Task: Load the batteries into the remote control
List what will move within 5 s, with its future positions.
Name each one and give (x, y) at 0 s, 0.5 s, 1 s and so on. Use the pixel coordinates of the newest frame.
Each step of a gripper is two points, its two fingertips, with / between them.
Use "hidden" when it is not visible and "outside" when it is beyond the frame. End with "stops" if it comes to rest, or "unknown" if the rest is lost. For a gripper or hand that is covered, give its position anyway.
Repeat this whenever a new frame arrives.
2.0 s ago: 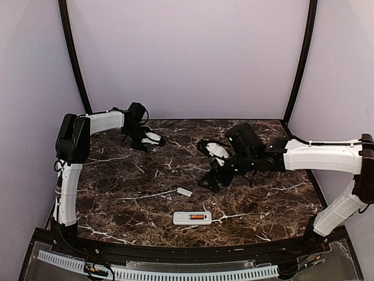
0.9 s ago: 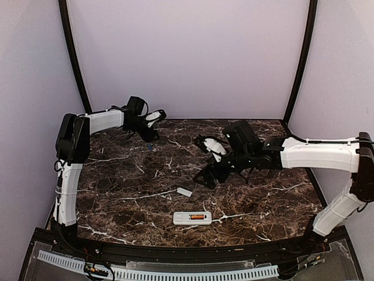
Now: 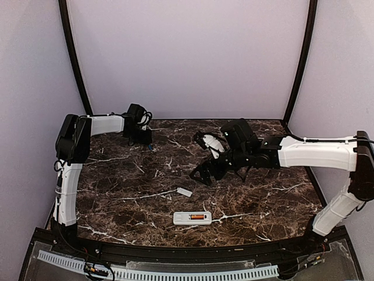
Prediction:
blue battery: (150, 147) (150, 147) (149, 148) (149, 150) (148, 154) (146, 159) (145, 161) (146, 159) hidden (147, 160) (149, 159)
robot's left gripper: (144, 141)/(151, 142) (144, 142)/(150, 143) (145, 144)/(150, 145) (143, 146)/(148, 147) (145, 144)/(150, 150) (151, 147)/(152, 156) (144, 161)/(143, 171) (146, 157)/(145, 166) (147, 154)/(146, 162) (146, 159)/(145, 163) (147, 160)/(147, 161)
robot's right gripper: (191, 176)/(206, 162) (193, 175)/(208, 161) (195, 176)/(209, 161) (195, 176)/(209, 162) (196, 178)/(210, 163) (196, 177)/(210, 162) (197, 179)/(210, 163) (196, 179)/(209, 164) (196, 181)/(209, 166) (196, 182)/(209, 167) (206, 166)/(221, 155)

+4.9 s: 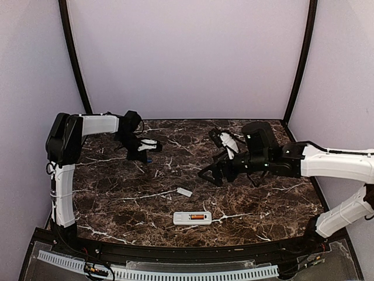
blue battery: (147, 160) (159, 150) (186, 138) (190, 144) (196, 159) (202, 174) (204, 195) (202, 207) (200, 216) stops
robot's left gripper: (146, 161)/(146, 162) (156, 147)/(157, 149) (184, 139)/(184, 141) (187, 144)/(188, 146) (188, 144)/(188, 146) (186, 158)/(188, 176) (180, 203)/(178, 222) (182, 214)/(179, 232) (182, 214)/(181, 231) (182, 217)/(182, 232) (180, 218)/(183, 231)
robot's right gripper: (200, 174)/(214, 160) (227, 142)/(241, 142) (203, 137)/(213, 140) (190, 140)/(198, 142) (190, 142)/(192, 142) (200, 156)/(201, 156) (200, 200)/(201, 200) (200, 210)/(201, 210) (200, 213)/(201, 214) stops

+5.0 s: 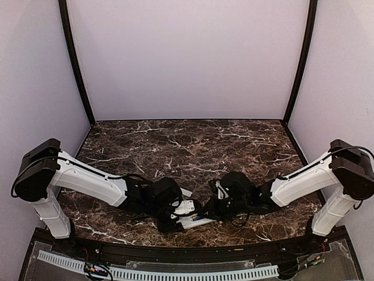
blue battery: (199, 217) (200, 217) (200, 218) (202, 217) (203, 217) (207, 216) (211, 216) stops
white remote control: (196, 220) (197, 220) (198, 220) (198, 220) (199, 219) (202, 219) (206, 218) stops
robot's left gripper: (180, 218)/(183, 231) (182, 220)/(186, 232) (183, 220)/(187, 232) (186, 220)/(190, 231) (187, 219)/(191, 231) (189, 219)/(194, 231) stops
robot's right gripper: (199, 214)/(200, 215) (201, 214)/(202, 215) (201, 214)/(203, 215) (201, 216)/(205, 218) (204, 217)/(210, 218) (208, 217)/(216, 218) (216, 208)/(222, 208) (213, 208)/(216, 208) (215, 210)/(218, 210) (216, 211)/(218, 211) (213, 212)/(213, 212)

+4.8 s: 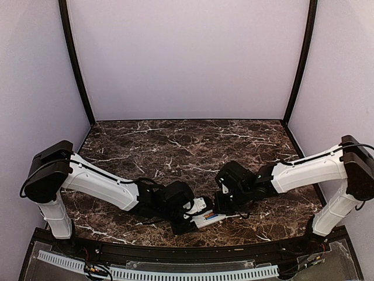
robot's left gripper: (191, 219)/(196, 230) (192, 219)/(196, 231) (192, 219)/(197, 231) (192, 219)/(196, 231) (192, 219)/(197, 231) (192, 219)/(197, 231) (192, 219)/(196, 230) (192, 218)/(196, 230) (184, 210)/(189, 226) (157, 159)/(170, 167) (134, 159)/(148, 162)
robot's right gripper: (214, 211)/(214, 211) (213, 211)/(215, 211) (216, 212)/(219, 212) (217, 213)/(217, 213) (219, 210)/(223, 210) (214, 211)/(214, 211) (214, 213)/(215, 213) (215, 192)/(219, 193) (215, 181)/(229, 183) (210, 162)/(225, 162) (179, 176)/(185, 165)

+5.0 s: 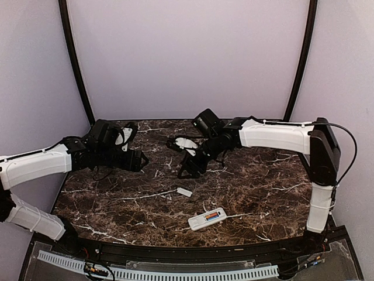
white battery cover: (185, 192) (185, 192) (185, 192) (185, 192) (185, 192) hidden hidden hidden (181, 179) stops
robot's left gripper: (133, 158)/(148, 161) (131, 158)/(146, 161) (131, 158)/(146, 161) (132, 158)/(147, 161) (133, 158)/(148, 161) (133, 158)/(148, 161) (134, 158)/(148, 161) (135, 159)/(148, 162) (135, 144)/(142, 156) (163, 168)/(158, 193) (177, 168)/(173, 189)
robot's right gripper: (179, 177)/(183, 165) (171, 176)/(176, 166) (171, 185)/(178, 178) (175, 191)/(180, 185) (177, 191)/(180, 189) (177, 190)/(178, 189) (176, 187)/(176, 187) (177, 182)/(177, 182) (178, 181)/(178, 180) (183, 183)/(183, 183) (184, 185)/(184, 185)

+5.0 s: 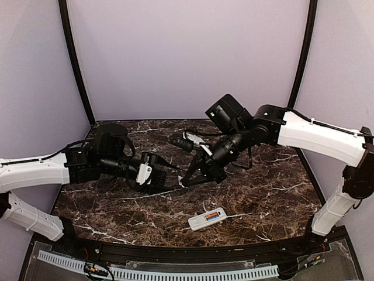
white battery cover: (182, 181) (182, 181) (181, 181) (181, 174) (181, 165) (182, 166) (190, 167) (202, 172) (215, 189) (222, 200) (218, 205)
robot's left gripper: (178, 168)/(173, 188) (181, 174)/(179, 184) (181, 180)/(181, 181) (179, 174)/(179, 175) (180, 171)/(180, 172) (180, 173)/(180, 173) (179, 175)/(179, 176) (173, 164)/(178, 181) (186, 204)/(190, 227) (188, 207)/(194, 230) (190, 215)/(195, 234)
robot's right gripper: (184, 185)/(184, 185) (183, 185)/(183, 185) (183, 184)/(183, 184) (191, 181)/(192, 162) (181, 166)/(183, 160) (179, 170)/(180, 166) (179, 170)/(179, 170) (205, 171)/(205, 171) (222, 197)/(222, 197) (222, 197)/(222, 197) (215, 207)/(215, 207)

